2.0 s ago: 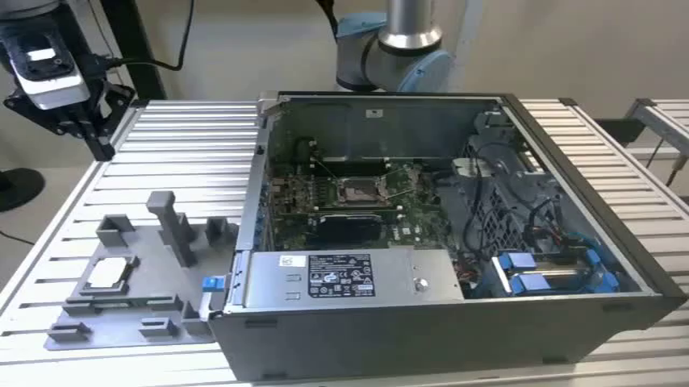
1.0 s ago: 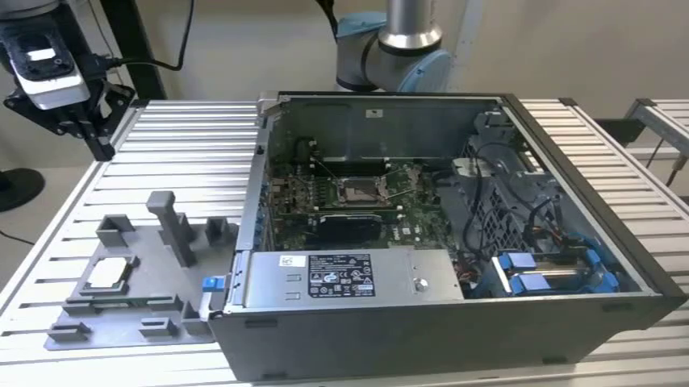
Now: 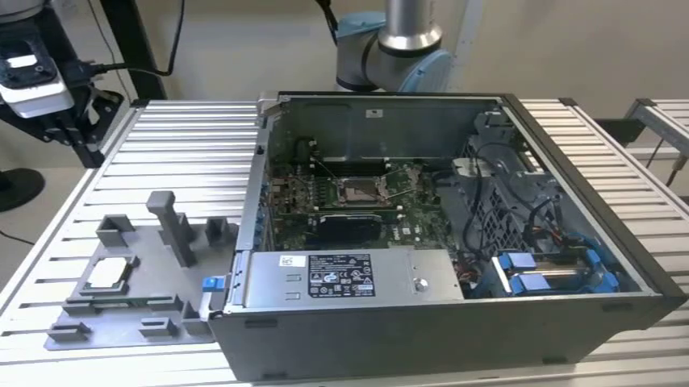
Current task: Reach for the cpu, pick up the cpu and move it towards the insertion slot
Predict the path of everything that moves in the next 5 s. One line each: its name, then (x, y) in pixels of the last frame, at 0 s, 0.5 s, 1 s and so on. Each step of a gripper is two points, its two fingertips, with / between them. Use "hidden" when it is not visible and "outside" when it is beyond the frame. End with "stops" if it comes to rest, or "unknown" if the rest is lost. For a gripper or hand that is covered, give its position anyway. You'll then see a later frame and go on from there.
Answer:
black two-finger gripper: (90, 167)/(99, 164) (79, 172)/(87, 170) (72, 176)/(81, 174) (68, 178)/(78, 176) (63, 178)/(82, 176) (50, 177)/(91, 175) (45, 177)/(92, 175) (42, 179)/(92, 178) (41, 185)/(91, 184) (40, 194)/(90, 192) (40, 205)/(90, 203)

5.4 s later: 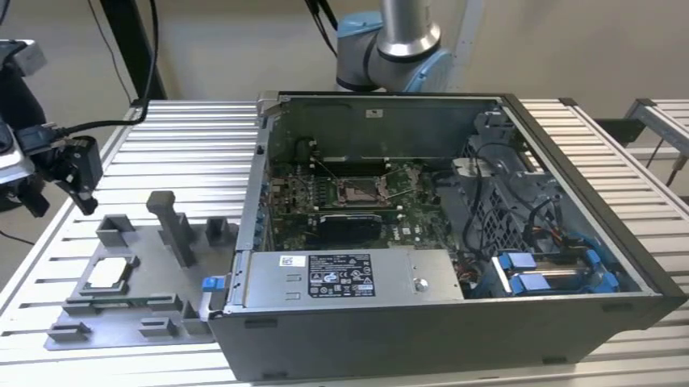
black two-finger gripper: (40, 214)/(90, 212) (43, 223)/(93, 221) (45, 228)/(94, 226) (49, 234)/(97, 232) (52, 239)/(100, 237) (54, 244)/(102, 242) (58, 249)/(105, 247) (61, 252)/(106, 250) (64, 255)/(109, 253) (67, 259)/(113, 256) (71, 262)/(115, 260)

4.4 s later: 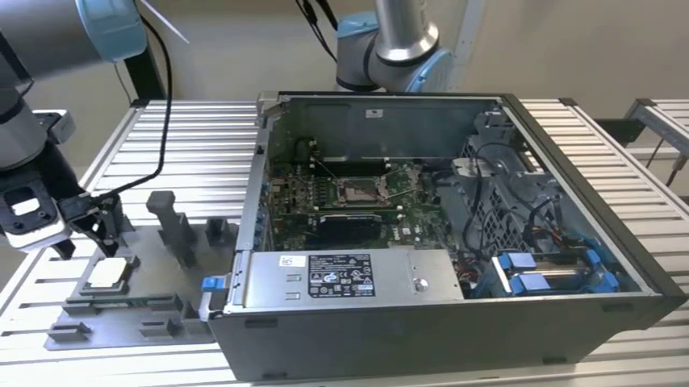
black two-finger gripper: (67, 258)/(112, 256) (70, 262)/(115, 259) (74, 265)/(118, 262) (78, 269)/(121, 266) (80, 271)/(123, 268) (82, 273)/(125, 270) (85, 276)/(126, 271) (87, 278)/(129, 274) (88, 278)/(130, 275) (89, 278)/(129, 275) (85, 273)/(125, 271)

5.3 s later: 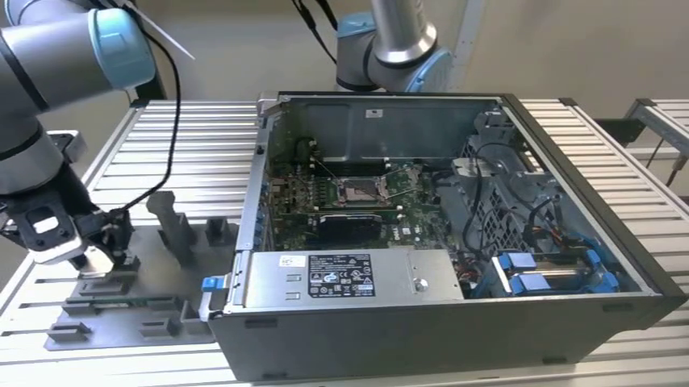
silver square CPU: (98, 260) (88, 250) (80, 241) (71, 230) (62, 218) (52, 206) (42, 194) (33, 182) (24, 171) (17, 161) (9, 150)
black two-finger gripper: (80, 267)/(119, 264) (70, 257)/(111, 255) (62, 247)/(104, 245) (53, 236)/(97, 234) (42, 224)/(89, 222) (32, 211)/(80, 209) (22, 198)/(72, 196) (12, 186)/(64, 184) (6, 175)/(56, 173) (4, 165)/(49, 163) (1, 155)/(42, 153)

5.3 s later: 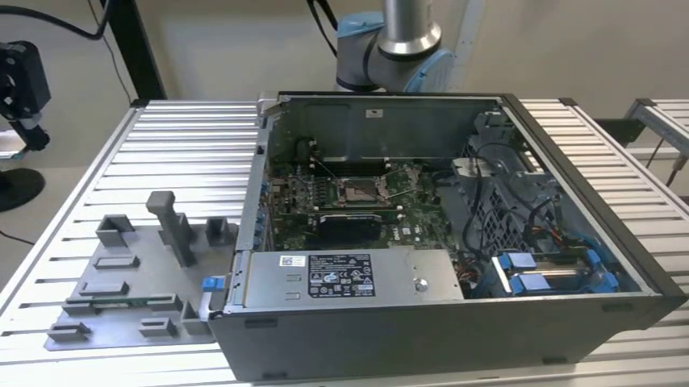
silver square CPU: (4, 144) (19, 144) (34, 143) (48, 143) (64, 143) (86, 143) (112, 142) (129, 142) (150, 142) (174, 141) (197, 140)
black two-finger gripper: (0, 149)/(38, 147) (10, 149)/(52, 147) (19, 149)/(66, 147) (29, 149)/(81, 146) (42, 148)/(96, 146) (63, 148)/(116, 146) (89, 147)/(141, 146) (107, 147)/(157, 146) (127, 147)/(177, 146) (151, 147)/(200, 146) (173, 146)/(223, 145)

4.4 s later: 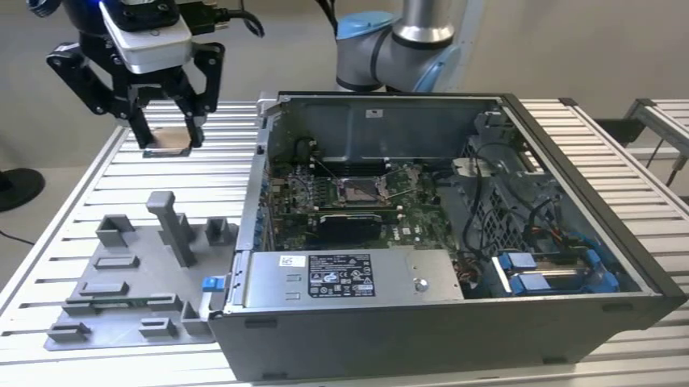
silver square CPU: (169, 141) (192, 140) (215, 140) (237, 140) (258, 139) (280, 139) (302, 139) (322, 138) (342, 137) (354, 135) (353, 133)
black two-finger gripper: (146, 147)/(196, 146) (169, 147)/(218, 145) (191, 146)/(240, 145) (212, 146)/(262, 145) (235, 145)/(284, 144) (256, 145)/(306, 144) (278, 145)/(327, 144) (298, 144)/(347, 144) (319, 143)/(366, 143) (331, 142)/(377, 142) (330, 139)/(376, 138)

